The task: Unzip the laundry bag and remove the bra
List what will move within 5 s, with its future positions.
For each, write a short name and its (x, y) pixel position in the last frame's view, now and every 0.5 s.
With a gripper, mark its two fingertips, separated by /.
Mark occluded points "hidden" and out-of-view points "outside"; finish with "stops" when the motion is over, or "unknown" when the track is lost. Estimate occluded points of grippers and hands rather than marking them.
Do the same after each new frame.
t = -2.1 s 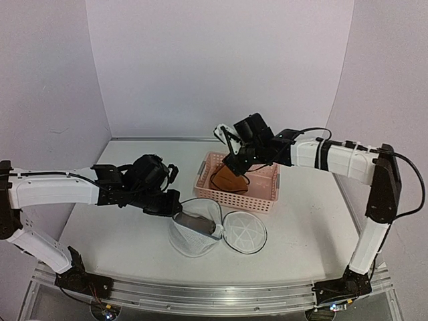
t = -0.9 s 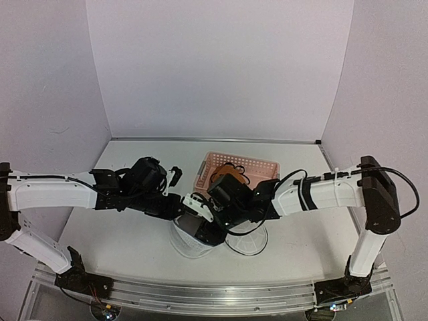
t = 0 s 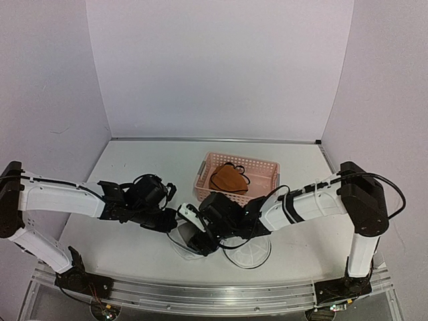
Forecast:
white mesh laundry bag: (217, 241) (216, 241) (217, 240) (218, 237) (219, 235) (218, 233) (224, 246) (225, 249) (220, 247) stops
gray-beige bra: (192, 235) (191, 235) (193, 233) (199, 226) (205, 224) (213, 218) (212, 196) (222, 173) (230, 148) (237, 146) (246, 154)
robot's left gripper: (175, 225)/(176, 225) (174, 226)/(174, 226) (173, 221)/(173, 221) (170, 210)/(170, 211) (177, 214)/(178, 214) (187, 213)/(188, 213) (190, 216)/(190, 216) (187, 215)/(188, 215) (182, 215)/(183, 215) (179, 214)/(179, 214) (178, 214)/(179, 214)
robot's right gripper: (189, 246)/(202, 227) (188, 241)/(198, 228) (196, 234)/(197, 233) (207, 229)/(208, 228) (211, 225)/(212, 224) (224, 224)/(224, 223) (228, 196)/(229, 195) (238, 178)/(239, 177) (248, 147)/(250, 146) (249, 151)/(251, 150) (260, 152)/(262, 152)

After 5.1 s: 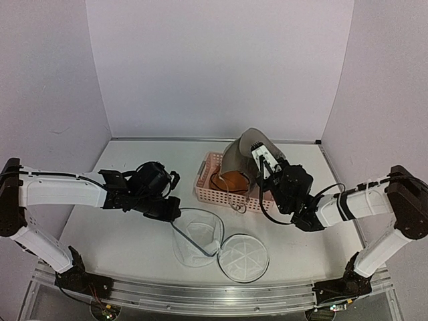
gray-beige bra: (248, 157) (245, 171) (242, 175) (244, 179) stops
robot's right gripper: (263, 156)/(264, 155) (261, 168)/(262, 167) (251, 175)/(257, 169) (244, 182)/(256, 171) (249, 186)/(259, 174) (239, 220)/(244, 203) (234, 214)/(237, 203) (235, 205)/(235, 205) (233, 172)/(233, 171) (240, 162)/(241, 160) (239, 177)/(244, 166)

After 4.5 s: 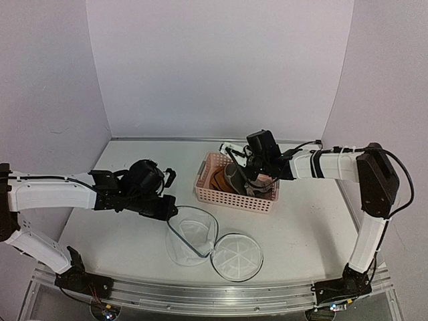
white mesh laundry bag: (211, 245) (211, 245) (211, 245) (211, 245) (211, 245) (211, 245) (213, 247) (211, 246) (207, 244) (200, 241) (198, 236)
robot's left gripper: (176, 212)/(176, 212) (175, 213)/(176, 213) (175, 214)/(176, 214) (176, 215)/(176, 215) (176, 215)/(176, 215) (176, 215)/(176, 215) (178, 219)/(179, 219) (181, 216)/(181, 216) (181, 208)/(181, 208) (181, 201)/(182, 202) (183, 192)/(183, 192)
robot's right gripper: (240, 162)/(241, 160) (239, 177)/(244, 166) (243, 169)/(251, 155) (243, 174)/(253, 161) (260, 199)/(272, 193) (266, 239)/(278, 239) (254, 236)/(265, 237) (248, 237)/(257, 237) (242, 242)/(250, 242) (238, 245)/(246, 244) (229, 246)/(236, 245)

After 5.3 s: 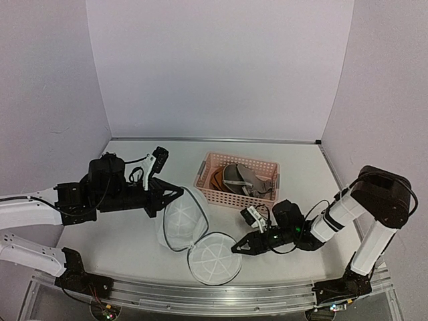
white mesh laundry bag: (197, 235) (200, 233) (203, 220) (211, 212) (218, 207) (223, 203) (210, 218) (205, 220) (196, 220) (191, 222) (187, 225)
robot's left gripper: (182, 191)/(182, 191) (183, 194)/(183, 194) (181, 200)/(181, 200) (177, 200)/(179, 201) (172, 200)/(182, 204) (168, 195)/(179, 199) (155, 193)/(169, 198) (154, 202)/(168, 205) (156, 214)/(168, 216) (151, 219)/(164, 220) (141, 216)/(154, 217)
robot's right gripper: (232, 250)/(235, 249) (236, 250)/(236, 250) (239, 218)/(239, 218) (252, 208)/(252, 208) (254, 188)/(254, 187) (249, 179)/(250, 179) (232, 195)/(232, 194) (218, 197)/(217, 196) (204, 201)/(204, 200) (199, 216)/(199, 215) (196, 239)/(196, 227)

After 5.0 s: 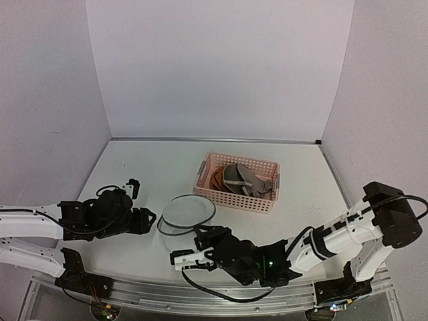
white mesh laundry bag: (187, 225) (184, 229) (183, 231) (183, 231) (185, 234) (188, 236) stops
robot's left gripper: (141, 216)/(155, 217) (139, 212)/(153, 213) (154, 200)/(167, 203) (166, 213)/(175, 216) (167, 225)/(176, 227) (175, 235)/(182, 237) (175, 228)/(185, 231) (172, 189)/(188, 194) (132, 160)/(157, 160) (101, 170)/(122, 160) (96, 186)/(113, 177)
robot's right gripper: (196, 237)/(196, 226) (199, 242)/(201, 224) (198, 224)/(203, 208) (184, 204)/(184, 204) (191, 222)/(192, 222) (205, 241)/(206, 241) (203, 236)/(205, 234) (203, 215)/(220, 202) (256, 168)/(281, 163) (302, 169)/(324, 173) (320, 179)/(340, 185)

